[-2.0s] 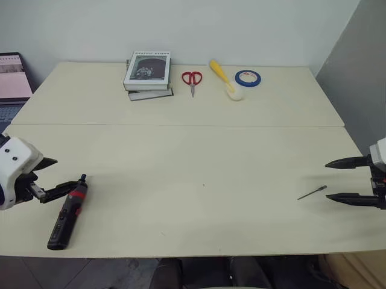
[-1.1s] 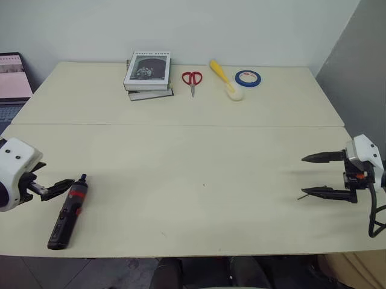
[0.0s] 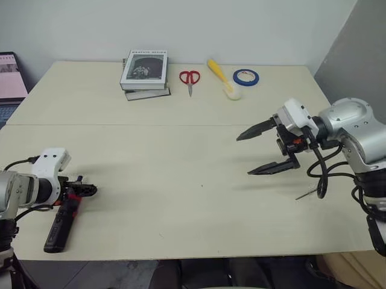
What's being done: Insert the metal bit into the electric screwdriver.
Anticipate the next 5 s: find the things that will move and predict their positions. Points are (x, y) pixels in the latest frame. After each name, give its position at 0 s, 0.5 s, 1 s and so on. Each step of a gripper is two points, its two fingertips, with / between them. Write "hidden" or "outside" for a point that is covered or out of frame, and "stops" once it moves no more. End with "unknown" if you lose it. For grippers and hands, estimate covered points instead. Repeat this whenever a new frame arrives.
black and red electric screwdriver: (65, 217) (65, 217) (66, 215) (66, 215) (69, 214) (114, 176) (193, 146) (215, 139) (214, 141) (218, 143) (220, 146)
thin metal bit: (312, 191) (312, 191) (312, 192) (313, 193) (313, 194) (320, 199) stops
left gripper: (86, 188)/(98, 190) (86, 189)/(98, 191) (87, 186)/(99, 189) (87, 182)/(99, 185) (86, 182)/(95, 185) (129, 149)/(135, 153) (203, 122)/(212, 128) (221, 117)/(232, 125) (216, 119)/(228, 127) (222, 122)/(233, 131) (224, 126)/(234, 135)
right gripper: (236, 140)/(247, 173) (228, 131)/(241, 167) (229, 129)/(242, 165) (229, 130)/(243, 166) (230, 131)/(243, 167) (242, 134)/(254, 170) (272, 135)/(271, 171) (280, 136)/(273, 171) (283, 130)/(273, 165) (303, 146)/(297, 179) (319, 173)/(328, 203)

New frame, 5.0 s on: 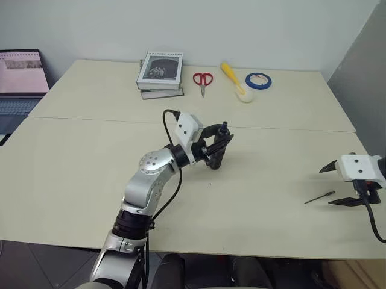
black and red electric screwdriver: (220, 146) (217, 146) (214, 146) (212, 146) (214, 142) (218, 132) (221, 137) (221, 144) (222, 148) stops
thin metal bit: (321, 197) (320, 196) (316, 194) (315, 194) (308, 179) (290, 141) (271, 116) (251, 94) (233, 87) (228, 91) (229, 96)
left gripper: (224, 126)/(234, 135) (220, 126)/(230, 135) (217, 126)/(228, 135) (215, 126)/(226, 135) (217, 121)/(227, 130) (220, 110)/(232, 117) (223, 115)/(235, 123) (224, 122)/(235, 130) (225, 126)/(236, 135) stops
right gripper: (319, 173)/(328, 203) (318, 184)/(330, 211) (315, 188)/(324, 206) (316, 193)/(319, 199) (309, 179)/(309, 181) (289, 144)/(290, 148) (269, 121)/(269, 124) (248, 101)/(248, 104) (231, 96)/(230, 98) (225, 99)/(224, 102) (227, 103)/(226, 106)

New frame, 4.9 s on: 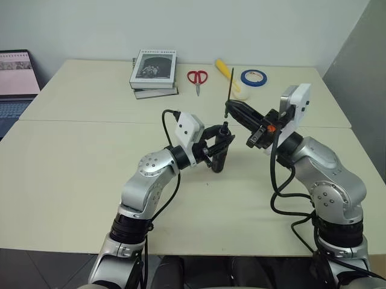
thin metal bit: (229, 95) (230, 101) (230, 101) (229, 102) (228, 103) (230, 106) stops
right gripper: (227, 102)/(226, 105) (227, 107)/(226, 110) (227, 108)/(226, 110) (227, 108)/(226, 111) (226, 110)/(225, 112) (227, 111)/(226, 113) (227, 111)/(226, 114) (226, 111)/(225, 114) (228, 109)/(224, 116) (231, 103)/(221, 121) (231, 99)/(220, 119)

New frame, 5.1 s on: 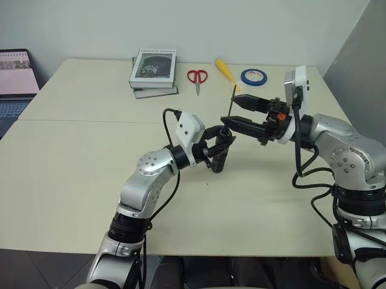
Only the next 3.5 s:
black and red electric screwdriver: (221, 148) (222, 148) (223, 148) (223, 143) (188, 131) (184, 135) (181, 140) (179, 143)
thin metal bit: (231, 107) (232, 107) (232, 106) (233, 101) (224, 122) (223, 136) (221, 149) (218, 158)
left gripper: (224, 127)/(236, 137) (225, 127)/(236, 137) (226, 126)/(237, 135) (227, 122)/(236, 132) (203, 128)/(208, 135) (196, 120)/(199, 134) (189, 111)/(190, 133) (162, 110)/(160, 137)
right gripper: (230, 99)/(220, 119) (226, 104)/(223, 109) (227, 103)/(223, 112) (245, 105)/(234, 129) (280, 136)/(268, 167) (273, 139)/(263, 170) (265, 141)/(257, 174) (262, 141)/(255, 175)

